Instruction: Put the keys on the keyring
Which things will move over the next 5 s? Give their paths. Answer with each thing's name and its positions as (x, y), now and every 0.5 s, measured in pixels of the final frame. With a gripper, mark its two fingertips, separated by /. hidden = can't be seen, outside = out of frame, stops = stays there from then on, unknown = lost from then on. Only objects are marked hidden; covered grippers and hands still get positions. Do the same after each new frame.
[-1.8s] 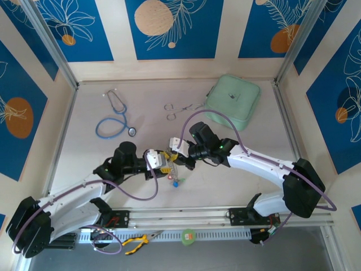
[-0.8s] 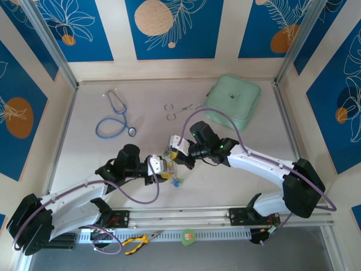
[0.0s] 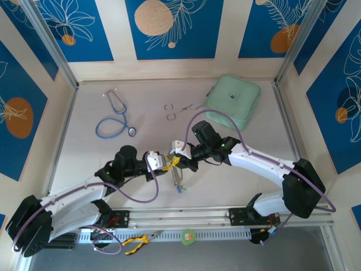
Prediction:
key with blue tag: (179, 190) (176, 190) (175, 191) (174, 191) (170, 192) (168, 193) (169, 194) (170, 194) stops
robot's left gripper: (169, 161)/(170, 166) (171, 162)/(172, 168) (170, 164)/(171, 169) (171, 167)/(171, 168) (170, 170)/(170, 170) (170, 170)/(171, 170) (171, 168)/(172, 170) stops
robot's right gripper: (173, 164)/(173, 164) (172, 165)/(172, 165) (171, 166)/(171, 166) (171, 167)/(171, 167) (174, 171)/(174, 167) (175, 168)/(175, 168) (176, 170)/(176, 170) (181, 168)/(181, 163) (178, 172)/(179, 167) (177, 169)/(178, 167) (177, 169)/(177, 169)

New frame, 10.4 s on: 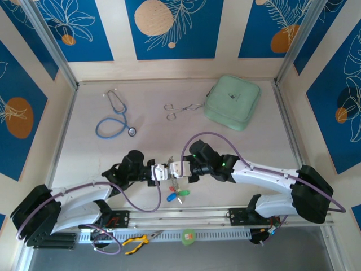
large metal keyring: (174, 175) (174, 173) (175, 173) (175, 173) (174, 173) (168, 164) (144, 146) (111, 132) (107, 130) (104, 128) (107, 128)
key with blue tag: (173, 197) (173, 196) (174, 195) (174, 195) (175, 195) (174, 187) (160, 159) (130, 137) (126, 136) (123, 135) (126, 138)
key with green tag: (183, 193) (184, 191) (185, 191) (185, 192) (186, 191) (181, 183) (166, 161) hidden hidden hidden hidden
key with red tag: (173, 189) (174, 188) (176, 188) (176, 189) (176, 188) (172, 180) (155, 157) (126, 140) (122, 138) (119, 136) (122, 137)
key with black tag: hidden hidden hidden hidden hidden hidden hidden (126, 171) (129, 173) (132, 175) (139, 178)
robot's left gripper: (172, 171)/(172, 172) (173, 169)/(173, 170) (174, 170)/(174, 170) (174, 170)/(174, 172) (174, 170)/(174, 171) (170, 163)/(170, 164) (144, 142)/(145, 142) (106, 130)/(106, 130) (95, 126)/(95, 126) (96, 124)/(96, 124) (110, 124)/(110, 124)
robot's right gripper: (176, 171)/(176, 171) (179, 171)/(179, 166) (177, 170)/(177, 168) (176, 171)/(176, 171) (177, 172)/(177, 166) (190, 153)/(193, 148) (179, 151)/(182, 147) (144, 171)/(144, 164) (121, 170)/(124, 162) (120, 170)/(123, 164) (161, 172)/(161, 172)

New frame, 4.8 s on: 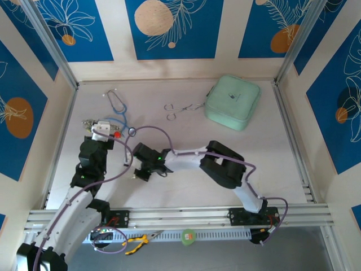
large metal keyring: (102, 126) (115, 131) (129, 135) (139, 139) (139, 139) (139, 139) (141, 140) (148, 146) (155, 152) (157, 154) (157, 154)
key with blue tag: (121, 135) (134, 142) (147, 149) (157, 155) (156, 155) (155, 154) (156, 156) (161, 164) (166, 171) (168, 174) (168, 174)
key with red tag: (117, 134) (129, 141) (141, 147) (150, 152) (150, 152) (149, 151) (150, 152) (155, 159) (160, 166) (162, 168) (162, 168)
key with black tag: (134, 177) (146, 179) (157, 181) (166, 182) (167, 182) (169, 182) (172, 181) (180, 182) (189, 182) (193, 182) (193, 182)
robot's left gripper: (100, 124)/(100, 124) (136, 131)/(136, 132) (138, 134)/(138, 134) (138, 135)/(138, 136) (138, 135)/(138, 136) (138, 135)/(138, 136) (140, 137)/(140, 137) (155, 149)/(155, 149) (156, 152)/(156, 152) stops
robot's right gripper: (138, 170)/(138, 170) (179, 174)/(180, 172) (168, 181)/(168, 175) (163, 179)/(162, 173) (164, 181)/(163, 175) (164, 178)/(163, 176) (170, 174)/(170, 174) (192, 175)/(192, 175) (196, 176)/(199, 175) (196, 175)/(202, 175) (194, 177)/(200, 178)

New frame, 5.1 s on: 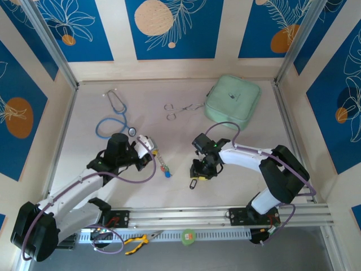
large metal keyring: (157, 154) (157, 154) (157, 154) (157, 154) (159, 156) (164, 160) (169, 165) stops
key with blue tag: (168, 174) (168, 174) (168, 174) (168, 174) (168, 176) (170, 182) (172, 187) (174, 188) (175, 188) (174, 190) (177, 188)
key with green tag: (166, 169) (166, 169) (166, 169) (166, 169) (168, 172) (171, 178) (174, 184) (175, 186) (176, 185) (178, 190) (181, 185)
key with red tag: (162, 168) (162, 169) (162, 169) (162, 169) (164, 172) (167, 177) (170, 182) (172, 184) (174, 184) (172, 185) (171, 182)
key with black tag: (193, 182) (192, 181) (192, 181) (192, 181) (190, 179) (184, 175) (178, 171) (176, 170) stops
robot's left gripper: (156, 152)/(156, 152) (156, 152)/(157, 152) (157, 152)/(157, 153) (157, 152)/(157, 153) (157, 152)/(157, 153) (162, 157)/(162, 157) (168, 165)/(168, 166) stops
robot's right gripper: (194, 177)/(200, 178) (196, 178)/(201, 179) (195, 177)/(197, 178) (196, 178)/(196, 178) (196, 171)/(196, 171) (187, 160)/(187, 160) (179, 164)/(179, 164) (177, 166)/(177, 166) (176, 167)/(176, 167) (174, 167)/(174, 167) (174, 166)/(174, 166)

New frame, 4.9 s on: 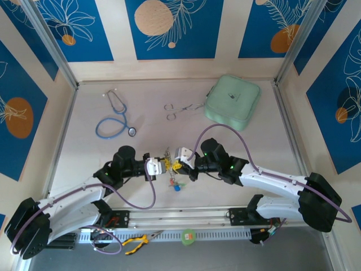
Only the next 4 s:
key with blue tag: (177, 188) (176, 187) (175, 188) (175, 188) (175, 189) (175, 188) (174, 186) (174, 183) (174, 180)
key with green tag: (181, 185) (180, 185) (180, 186) (180, 186) (180, 186) (180, 185) (179, 183) (177, 180) (175, 176)
key with red tag: (171, 182) (171, 182) (171, 183) (171, 183) (171, 183) (171, 183) (171, 181) (171, 178) (171, 175)
key with black tag: (174, 171) (174, 171) (174, 171) (174, 171) (174, 171) (174, 170) (173, 168) (172, 165) (170, 162)
robot's left gripper: (170, 164)/(170, 164) (170, 164)/(170, 164) (170, 164)/(170, 164) (170, 164)/(170, 165) (170, 164)/(170, 165) (170, 164)/(170, 164) (169, 163)/(169, 163) (166, 157)/(166, 157) (166, 157)/(166, 157)
robot's right gripper: (174, 166)/(174, 166) (174, 165)/(174, 165) (174, 166)/(174, 166) (174, 166)/(174, 166) (173, 166)/(173, 165) (173, 165)/(173, 164) (173, 162)/(173, 162) (171, 157)/(171, 156) (171, 156)/(171, 156)

